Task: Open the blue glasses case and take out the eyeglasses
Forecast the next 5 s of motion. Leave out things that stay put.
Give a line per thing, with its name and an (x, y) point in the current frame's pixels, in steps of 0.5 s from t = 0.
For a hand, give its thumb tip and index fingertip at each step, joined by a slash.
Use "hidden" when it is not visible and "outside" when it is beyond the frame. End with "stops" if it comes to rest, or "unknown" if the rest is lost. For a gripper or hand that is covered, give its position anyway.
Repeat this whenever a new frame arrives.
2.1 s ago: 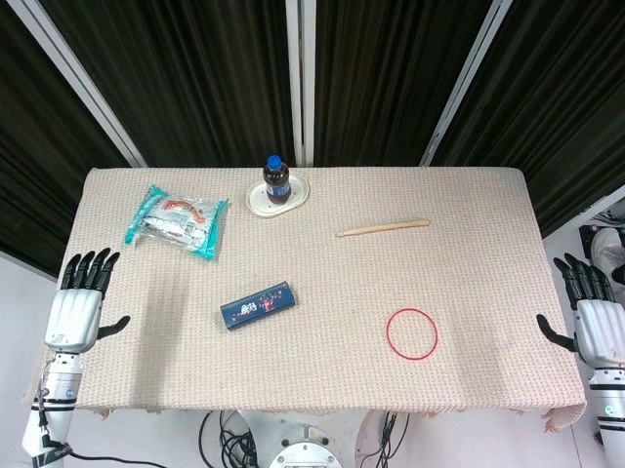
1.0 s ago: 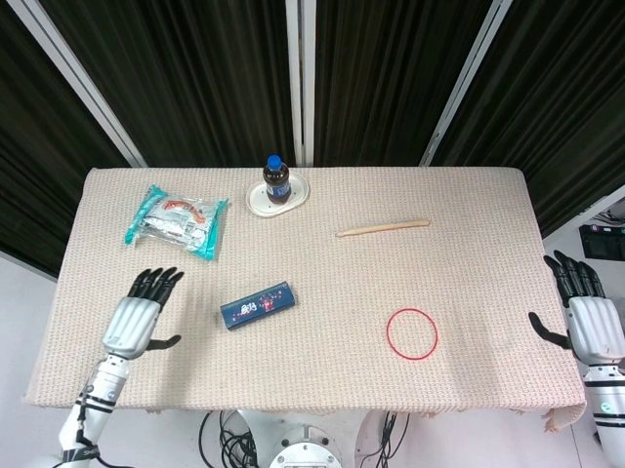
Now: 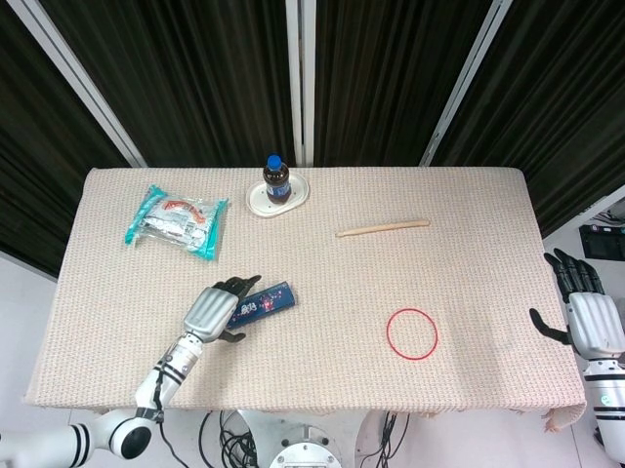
left robot hand: (244, 335)/(260, 277) (246, 327)/(260, 275) (246, 323)/(257, 286) (248, 322)/(253, 298) (249, 322)/(251, 303) (251, 324)/(251, 307) (249, 324)/(252, 304) (239, 305)/(246, 275) (235, 289)/(245, 257) (263, 319)/(283, 293) (281, 332)/(306, 311)

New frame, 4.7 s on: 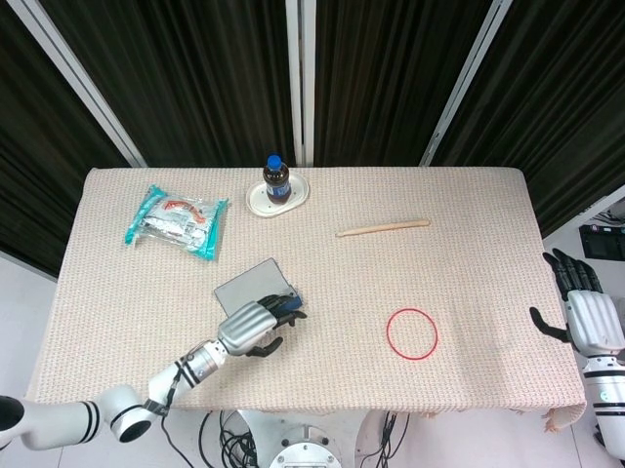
blue glasses case: (259, 299) (259, 299) (245, 295) (229, 296) (230, 297) (230, 297) (240, 303) (259, 306) (266, 301) stops
thin-framed eyeglasses: hidden hidden hidden (243, 289) (242, 289) (242, 290) (250, 293) (261, 290) (266, 286) stops
left robot hand: (281, 338)/(306, 316) (281, 328)/(307, 308) (270, 299)/(294, 277) (246, 280)/(266, 252) (236, 297)/(256, 265) (240, 316)/(261, 284) (264, 326)/(287, 295) (284, 310)/(305, 280) (279, 294)/(300, 263) (260, 283)/(270, 253) (258, 280)/(265, 259)

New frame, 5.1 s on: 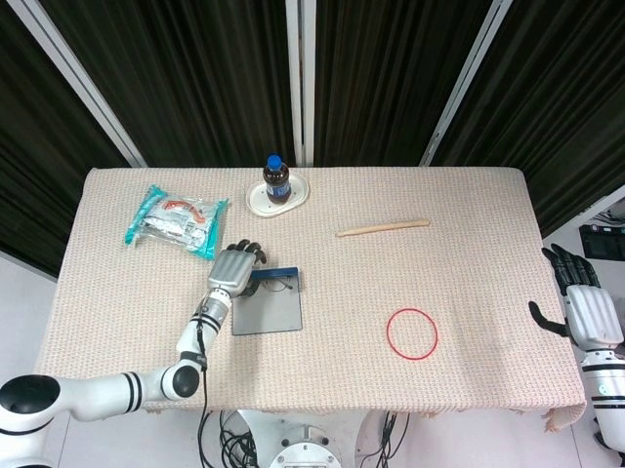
blue glasses case: (266, 301) (266, 301) (265, 301) (261, 300) (263, 293) (262, 292) stops
thin-framed eyeglasses: (266, 286) (266, 286) (265, 286) (262, 284) (264, 278) (262, 280) (258, 308) stops
left robot hand: (259, 280)/(265, 261) (263, 280)/(268, 266) (265, 279)/(269, 267) (263, 278)/(267, 266) (266, 271)/(270, 260) (263, 271)/(268, 259) (265, 271)/(269, 261) (261, 273)/(266, 261) (257, 286)/(266, 259) (250, 307)/(260, 277) (250, 315)/(258, 289)

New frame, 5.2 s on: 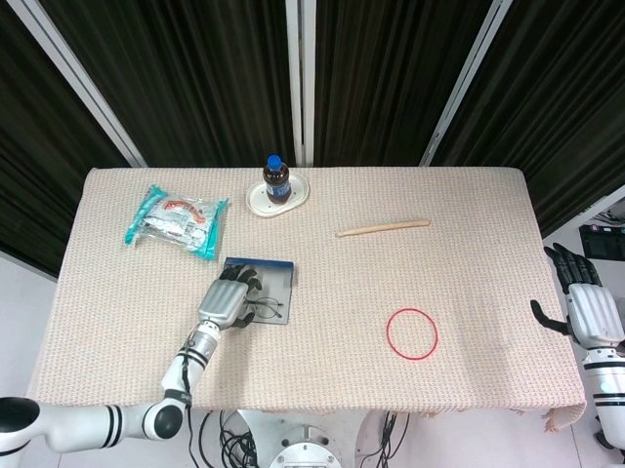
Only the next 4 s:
thin-framed eyeglasses: (256, 307) (253, 304) (253, 304) (252, 305) (252, 305) (257, 303) (242, 309) (240, 332) (249, 347)
left robot hand: (253, 313)/(260, 289) (251, 311)/(255, 293) (249, 309)/(252, 297) (250, 306)/(250, 300) (250, 307)/(249, 301) (253, 309)/(253, 304) (238, 311)/(237, 306) (237, 330)/(237, 324) (243, 349)/(255, 317)

